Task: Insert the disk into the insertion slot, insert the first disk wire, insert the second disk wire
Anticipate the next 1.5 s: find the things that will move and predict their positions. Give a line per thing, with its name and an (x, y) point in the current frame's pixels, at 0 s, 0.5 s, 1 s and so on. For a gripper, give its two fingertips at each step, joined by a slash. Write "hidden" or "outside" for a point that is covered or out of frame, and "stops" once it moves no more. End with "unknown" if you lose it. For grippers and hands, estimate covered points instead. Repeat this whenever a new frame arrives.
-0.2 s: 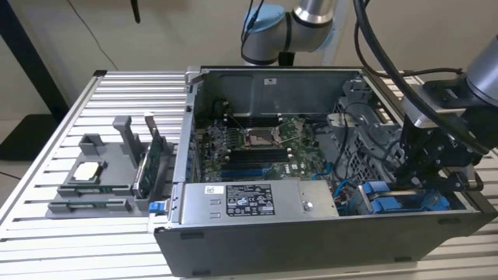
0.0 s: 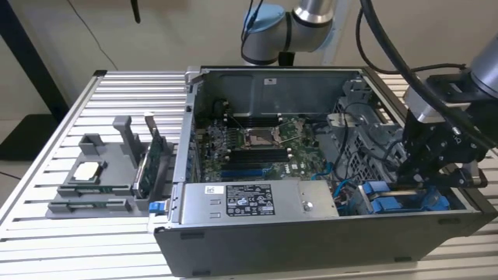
gripper: (402, 175)/(407, 183) (407, 167)/(412, 176) (409, 164)/(414, 172) (411, 161)/(416, 169)

